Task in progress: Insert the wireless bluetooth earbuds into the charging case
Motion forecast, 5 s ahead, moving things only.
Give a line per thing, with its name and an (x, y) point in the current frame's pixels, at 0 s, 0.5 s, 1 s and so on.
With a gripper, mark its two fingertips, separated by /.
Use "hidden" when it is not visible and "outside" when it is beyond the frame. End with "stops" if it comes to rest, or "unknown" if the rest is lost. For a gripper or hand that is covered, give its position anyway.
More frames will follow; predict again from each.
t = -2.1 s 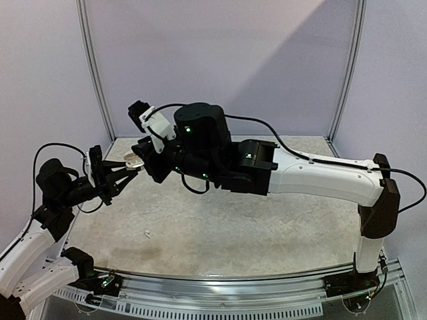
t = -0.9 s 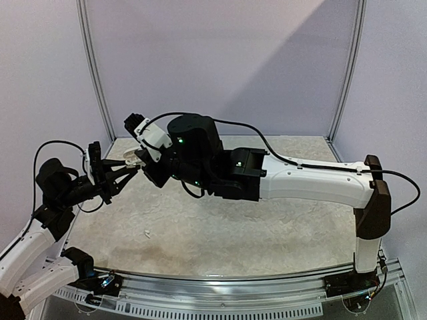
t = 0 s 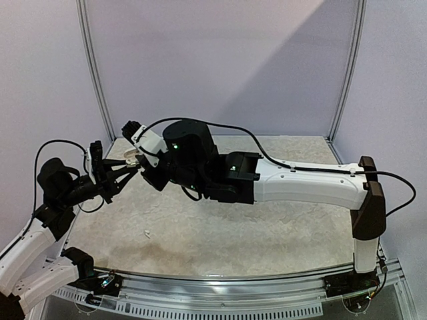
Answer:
white charging case: (133, 157) (133, 157) (133, 157) (123, 161) (124, 161) (124, 161) (125, 161) (128, 160) stops
white earbud: (147, 234) (147, 234) (147, 234) (147, 234) hidden hidden hidden hidden hidden (216, 252) (216, 252)
robot's left gripper: (134, 163)/(136, 168) (135, 164)/(137, 169) (132, 163)/(135, 165) (123, 169)/(127, 169) (123, 168)/(127, 169) (123, 167)/(127, 168) (124, 167)/(128, 168) (127, 167)/(130, 168) stops
robot's right gripper: (138, 157)/(143, 151) (135, 157)/(143, 148) (133, 162)/(148, 146) (130, 218)/(143, 200) (137, 240)/(146, 224) (142, 236)/(147, 228) (149, 234)/(150, 231) (192, 245)/(194, 242) (210, 253)/(218, 239) (191, 232)/(211, 222) (206, 252)/(221, 244)

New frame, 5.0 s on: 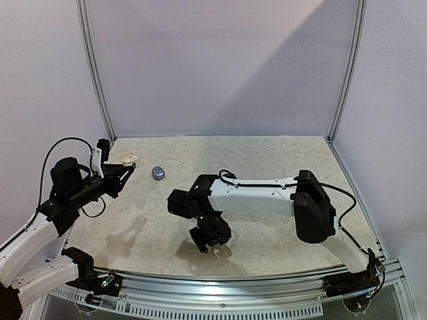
white charging case: (130, 160) (130, 160) (132, 161) (134, 157) (131, 151) (128, 145) (127, 143) (128, 143) (128, 143) (129, 143) (131, 145)
robot's left gripper: (128, 167)/(132, 168) (129, 167)/(132, 168) (130, 168)/(134, 169) (132, 156)/(135, 160) (129, 149)/(133, 153) (129, 148)/(132, 153) (129, 149)/(132, 153) (129, 149)/(133, 153) (129, 148)/(132, 153) (130, 150)/(133, 154) (131, 152)/(134, 156)
robot's right gripper: (206, 252)/(221, 245) (212, 254)/(221, 249) (216, 251)/(220, 248) (165, 156)/(171, 154) (119, 139)/(124, 135) (119, 136)/(124, 133) (120, 143)/(125, 140) (122, 141)/(127, 138) (123, 143)/(128, 140) (120, 146)/(130, 140) (118, 152)/(133, 142)

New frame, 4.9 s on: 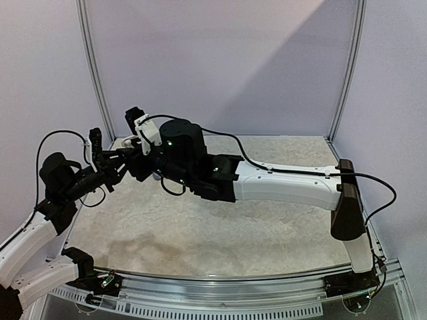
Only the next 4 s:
white charging case: (131, 145) (130, 147) (134, 159) (139, 180) (143, 184) (160, 177) (194, 193) stops
robot's left gripper: (132, 152)/(134, 156) (131, 153)/(134, 156) (134, 160)/(137, 164) (137, 187)/(138, 193) (139, 182)/(140, 189) (155, 181)/(157, 182) (189, 195)/(192, 195) (188, 191)/(204, 190) (146, 154)/(165, 158)
robot's right gripper: (119, 151)/(133, 142) (116, 157)/(134, 143) (118, 163)/(136, 146) (127, 146)/(146, 135) (159, 187)/(178, 176) (245, 180)/(267, 176) (276, 184)/(296, 183) (276, 170)/(301, 169) (322, 156)/(346, 160)

